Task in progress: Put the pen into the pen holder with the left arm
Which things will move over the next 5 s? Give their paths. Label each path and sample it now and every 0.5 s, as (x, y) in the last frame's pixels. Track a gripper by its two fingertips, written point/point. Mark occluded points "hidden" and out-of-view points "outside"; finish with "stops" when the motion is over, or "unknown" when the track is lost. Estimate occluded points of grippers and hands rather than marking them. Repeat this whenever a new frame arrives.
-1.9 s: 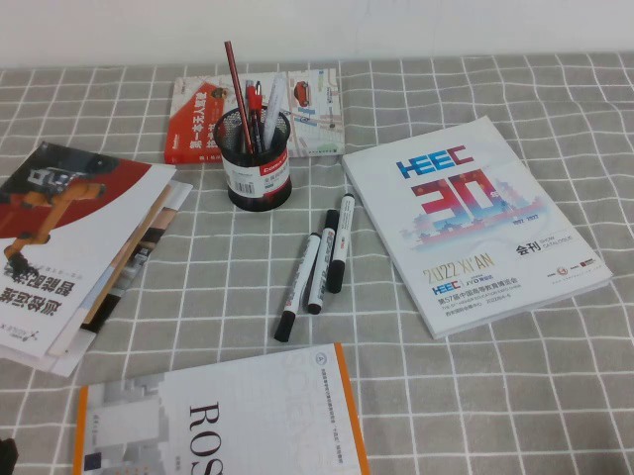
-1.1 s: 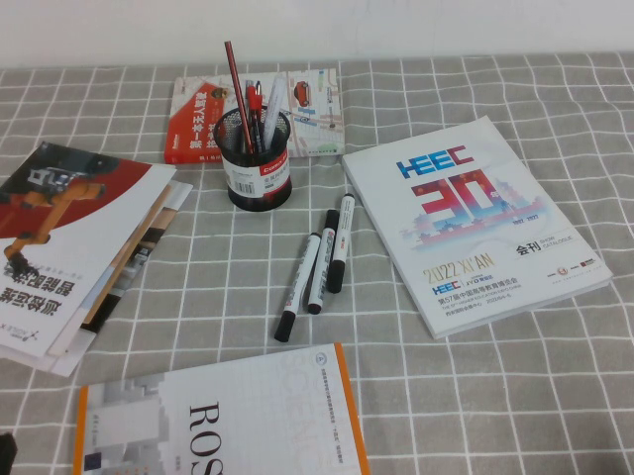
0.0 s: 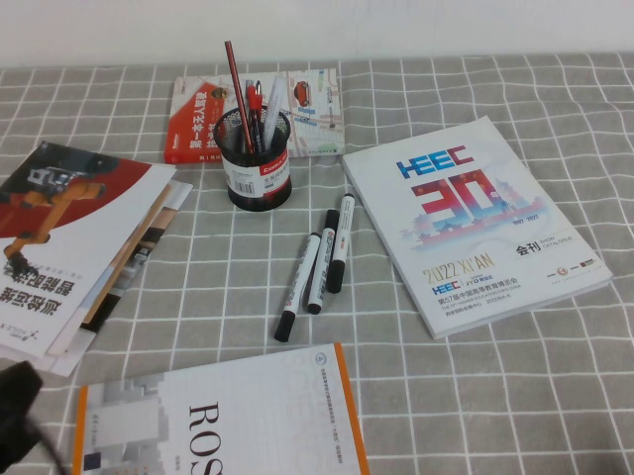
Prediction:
white marker with black cap: (298, 287) (298, 287) (298, 287) (298, 287) (298, 287) (298, 287) (293, 285) (276, 202) (256, 97) (228, 39) (207, 50)
white marker with black cap: (323, 261) (323, 261) (323, 261) (323, 261) (323, 261) (327, 261) (345, 263) stops
white marker with black cap: (341, 243) (341, 243) (341, 243) (341, 243) (341, 243) (346, 243) (359, 246) stops
robot's left gripper: (15, 376)/(15, 376) (108, 339)/(109, 339) (270, 296)/(270, 296) (304, 280)/(304, 280) (306, 267)/(316, 271) (286, 272)/(309, 282) (285, 284)/(304, 293) (285, 281)/(294, 285) (272, 87)/(284, 91) (197, 39)/(209, 41) (201, 52)/(211, 52)

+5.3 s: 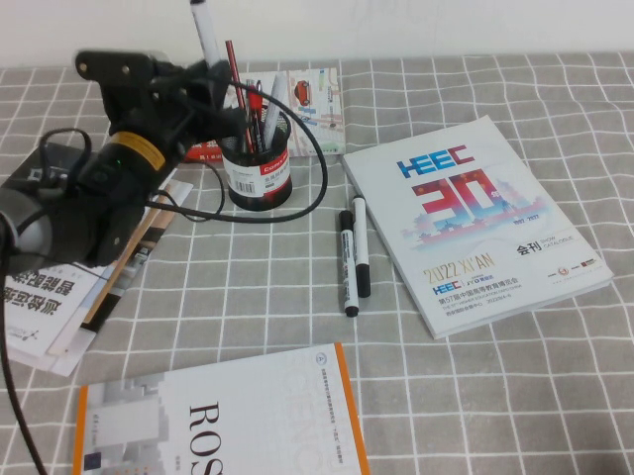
white marker with black cap: (212, 56) (222, 80) (233, 104) (241, 124) stops
robot's left gripper: (215, 68)/(224, 69) (224, 97)/(232, 98) (223, 91)/(245, 95) (211, 38)/(236, 43) outside (32, 151)/(33, 151) outside outside outside outside outside

